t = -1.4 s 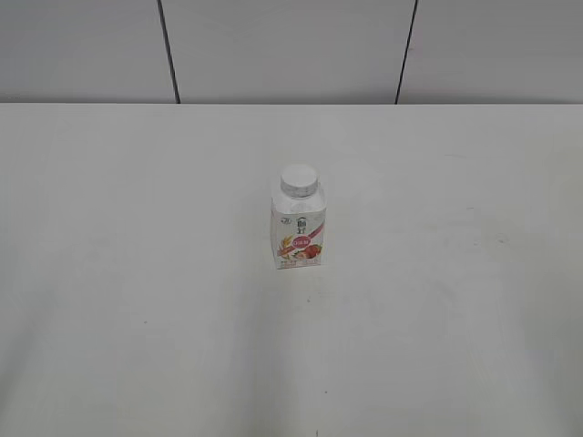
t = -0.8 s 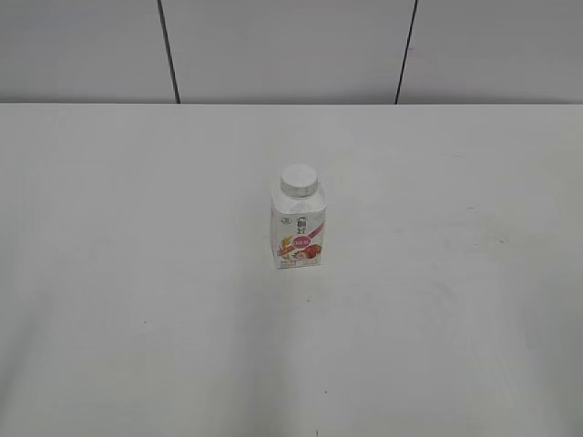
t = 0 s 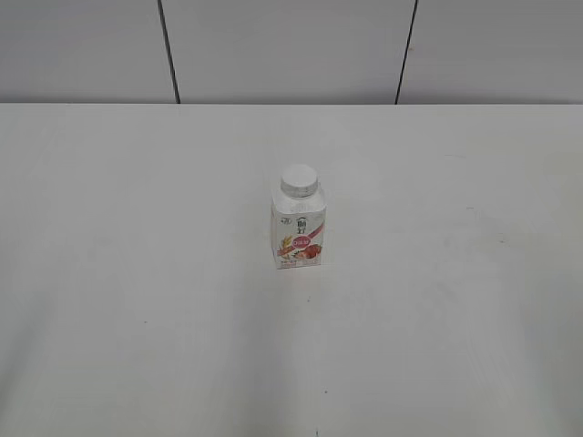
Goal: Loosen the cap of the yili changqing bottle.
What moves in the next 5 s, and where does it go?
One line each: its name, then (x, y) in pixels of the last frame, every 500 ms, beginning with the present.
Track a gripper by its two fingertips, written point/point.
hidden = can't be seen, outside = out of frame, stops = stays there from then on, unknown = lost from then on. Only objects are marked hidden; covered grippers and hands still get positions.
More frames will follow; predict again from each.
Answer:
robot's left gripper: outside outside outside outside (76, 114)/(117, 129) (169, 158)/(186, 181) (226, 189)/(237, 217) (262, 200)/(271, 230) (291, 205)/(300, 238) (289, 211)/(296, 234) (290, 211)/(296, 234)

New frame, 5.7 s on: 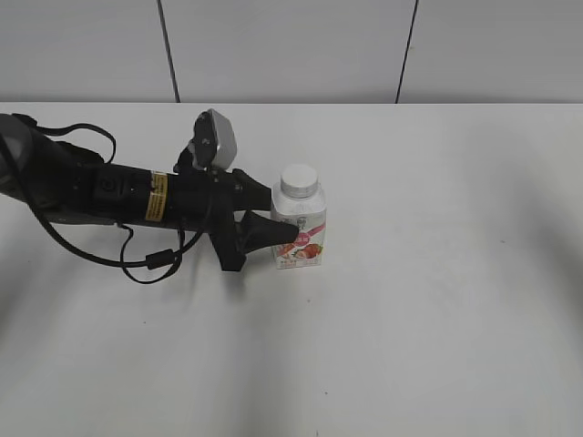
robot's right gripper: outside outside (452, 89)/(500, 86) (330, 137)/(374, 126) (286, 158)/(329, 147) (285, 180)/(326, 169) (283, 187)/(324, 175) (282, 190)/(320, 177) (291, 189)/(318, 176) (299, 187)/(303, 166) (298, 191)/(300, 160)

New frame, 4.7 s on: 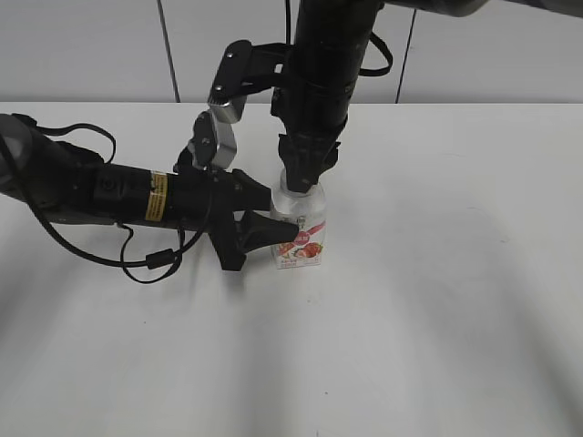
robot's right gripper: (299, 187)/(300, 165) (296, 194)/(299, 159) (280, 173)/(320, 155) (278, 182)/(322, 170) (278, 186)/(318, 176) (286, 187)/(316, 175) (301, 194)/(299, 167) (298, 199)/(295, 165) (275, 172)/(297, 139) (273, 169)/(319, 159) (279, 189)/(315, 180)

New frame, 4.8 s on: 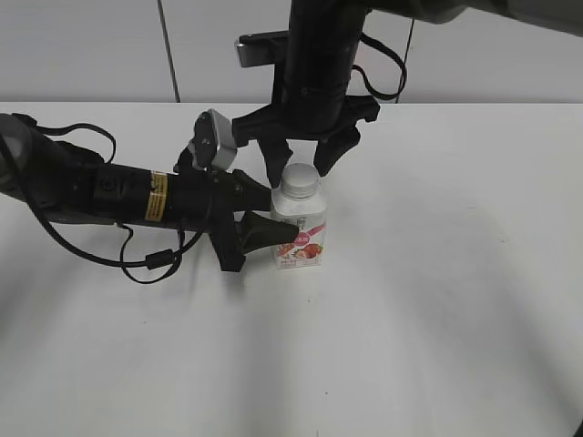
white bottle cap: (300, 179) (299, 179) (299, 179) (299, 179) (298, 175) (294, 163) (288, 153) hidden (343, 89) (432, 107) (436, 198)
robot's right gripper: (276, 182)/(317, 172) (281, 189)/(313, 181) (290, 201)/(292, 176) (293, 201)/(289, 176) (295, 194)/(286, 168) (296, 186)/(280, 162) (288, 175)/(271, 150) (294, 131)/(297, 103) (322, 104)/(352, 92) (412, 119)/(443, 112) (418, 207)/(447, 203)

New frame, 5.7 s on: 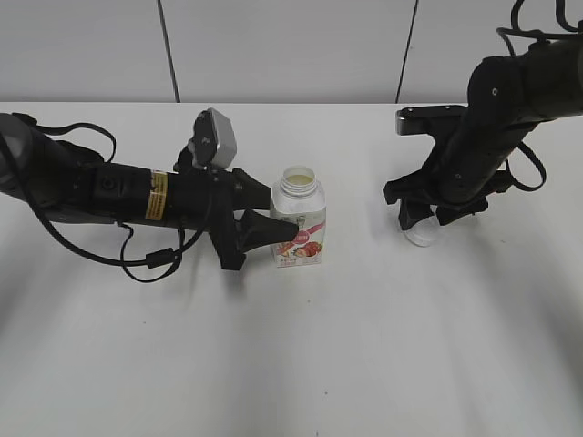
robot's left gripper: (290, 210)/(296, 231) (291, 212)/(297, 234) (275, 214)/(277, 250) (214, 159)/(221, 190) (114, 59)/(140, 85) outside/(23, 74) outside/(17, 195) outside/(14, 219) outside outside outside
robot's right gripper: (406, 225)/(439, 221) (405, 221)/(442, 216) (403, 200)/(440, 194) (404, 179)/(442, 173) (417, 124)/(457, 116) (445, 78)/(487, 65) (488, 44)/(533, 33) (524, 49)/(574, 40) outside outside outside

